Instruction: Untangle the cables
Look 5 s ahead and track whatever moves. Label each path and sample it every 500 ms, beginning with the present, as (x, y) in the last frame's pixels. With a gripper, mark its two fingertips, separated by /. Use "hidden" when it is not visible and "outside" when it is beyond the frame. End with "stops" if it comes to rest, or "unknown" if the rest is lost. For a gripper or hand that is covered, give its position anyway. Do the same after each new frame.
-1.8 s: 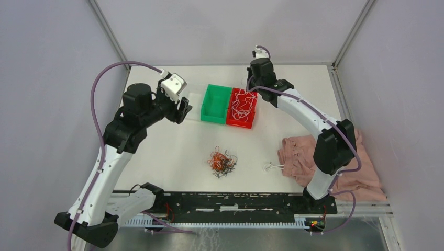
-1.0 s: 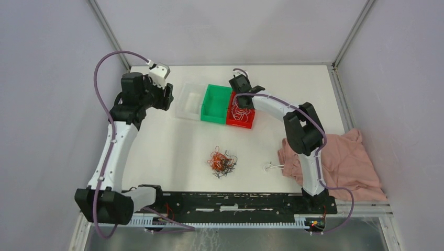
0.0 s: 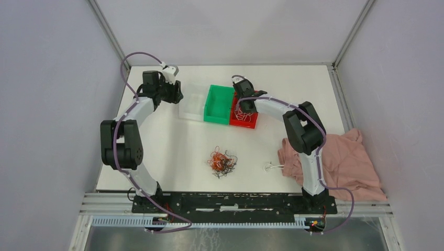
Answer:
green bin: (219, 105) (219, 105) (217, 117) (216, 127) (213, 117) (214, 110) (219, 107) stops
red bin: (245, 109) (245, 109) (244, 123) (242, 134) (239, 118) (241, 109) (246, 106) stops
clear bin: (194, 102) (193, 103) (190, 112) (189, 120) (186, 117) (188, 113) (193, 109) stops
white cable: (243, 111) (243, 111) (243, 123) (242, 133) (238, 117) (239, 108) (244, 104) stops
robot's left gripper: (176, 94)/(183, 96) (181, 104)/(184, 105) (178, 112)/(180, 113) (176, 119)/(179, 119) (170, 119)/(173, 118) (177, 114)/(184, 113) (177, 106)/(192, 107) (168, 107)/(184, 111) (167, 109)/(184, 113) (173, 116)/(187, 123) (186, 136)/(192, 152)
robot's right gripper: (249, 108)/(249, 108) (248, 106)/(248, 106) (243, 100)/(255, 96) (240, 104)/(253, 102) (247, 111)/(258, 111) (253, 108)/(257, 108) (253, 99)/(268, 99) (213, 136)/(224, 130) (213, 149)/(218, 147) (212, 141)/(212, 141) (201, 129)/(201, 129)

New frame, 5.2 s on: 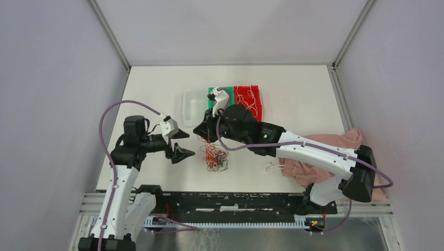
orange and black cable tangle: (215, 158) (208, 163) (209, 163) (205, 164) (201, 164) (201, 168) (202, 167) (204, 164) (208, 160) (214, 152) (212, 154)
long orange cable: (211, 154) (205, 157) (201, 150) (197, 142) (192, 131) (182, 106) (168, 81) (136, 73) (114, 64) (147, 61) (165, 67)
robot's left gripper: (190, 136)/(195, 152) (204, 142)/(205, 147) (204, 132)/(204, 132) (202, 120)/(202, 120) (199, 98)/(199, 98) (185, 63)/(185, 63) (165, 16)/(165, 16) outside outside outside outside
robot's right gripper: (195, 129)/(195, 129) (187, 126)/(187, 126) (199, 129)/(210, 121) (200, 141)/(210, 129) (184, 139)/(194, 130) (187, 144)/(196, 137) (192, 151)/(201, 145) (203, 159)/(212, 154) (219, 160)/(219, 160) (218, 146)/(230, 139) (191, 131)/(202, 117)

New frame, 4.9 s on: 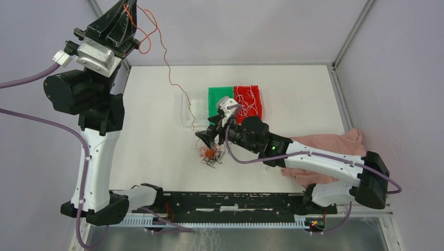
long orange cable: (165, 67) (165, 70) (164, 74) (165, 76) (166, 76) (162, 74) (174, 104) (199, 137) (210, 141) (209, 139) (202, 120)
robot's left gripper: outside (137, 1)/(137, 1) (144, 8)/(144, 8) (139, 4)/(139, 4) (140, 2)/(140, 2) outside (162, 60)/(162, 60) (196, 107)/(199, 112) (199, 122)/(202, 130) (200, 122)/(200, 122) (194, 86)/(194, 86)
robot's right gripper: (196, 132)/(207, 119) (192, 117)/(193, 116) (190, 117)/(195, 112) (192, 127)/(199, 119) (190, 133)/(194, 125) (187, 130)/(190, 125) (199, 120)/(199, 120) (201, 121)/(201, 121) (200, 121)/(200, 121) (200, 122)/(200, 122) (192, 127)/(195, 124)

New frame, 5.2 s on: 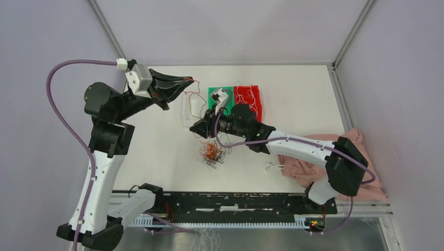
long orange cable: (198, 111) (194, 95) (193, 92) (194, 94) (192, 96) (190, 98) (190, 102) (190, 107) (193, 106) (195, 110) (195, 112)
robot's left gripper: (193, 78)/(193, 78) (180, 58)/(180, 58) (180, 63)/(180, 63) (184, 62)/(184, 62) (178, 67)/(178, 67) (165, 71)/(165, 71) (172, 83)/(172, 83) (178, 87)/(178, 87) (193, 84)/(193, 84) (202, 90)/(202, 90) (201, 100)/(201, 100)
robot's right gripper: (190, 128)/(194, 125) (194, 135)/(205, 127) (214, 131)/(227, 121) (224, 130)/(238, 122) (229, 127)/(243, 121) (226, 124)/(241, 120) (202, 97)/(214, 96) (194, 105)/(201, 105) (225, 89)/(234, 90) (239, 98)/(248, 99) (244, 100)/(253, 101)

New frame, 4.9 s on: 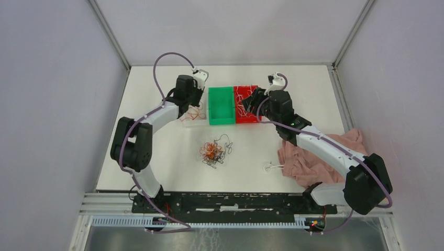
long orange cable: (194, 112) (198, 111) (199, 109) (200, 109) (200, 109) (200, 109) (199, 109) (202, 108) stops
robot's left gripper: (199, 97)/(199, 97) (199, 92)/(210, 98) (180, 82)/(194, 91) (180, 110)/(188, 116) (180, 109)/(185, 113) (182, 109)/(187, 112) (184, 109)/(184, 109) (194, 97)/(194, 97) (202, 100)/(202, 100) (198, 98)/(206, 103) (188, 83)/(202, 93)
robot's right gripper: (243, 100)/(252, 101) (246, 101)/(255, 102) (245, 103)/(254, 104) (245, 107)/(253, 108) (244, 109)/(252, 110) (244, 110)/(251, 111) (244, 110)/(250, 111) (244, 112)/(249, 112) (244, 114)/(250, 114) (241, 113)/(247, 114) (219, 99)/(229, 100)

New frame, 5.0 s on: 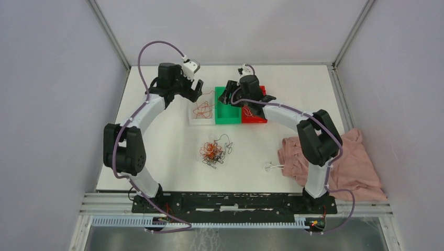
robot's left gripper: (188, 83)/(202, 93) (181, 92)/(195, 99) (178, 102)/(192, 108) (179, 105)/(190, 110) (179, 105)/(189, 109) (179, 105)/(189, 109) (172, 96)/(184, 101) (165, 95)/(180, 101) (169, 109)/(183, 118) (186, 137)/(193, 147) (195, 135)/(200, 143)
robot's right gripper: (220, 99)/(229, 100) (216, 99)/(220, 100) (215, 98)/(215, 98) (207, 103)/(214, 104) (206, 104)/(206, 104) (205, 112)/(205, 112) (195, 108)/(198, 108) (202, 91)/(214, 90) (219, 141)/(227, 138) (214, 146)/(219, 144) (220, 145)/(225, 143)

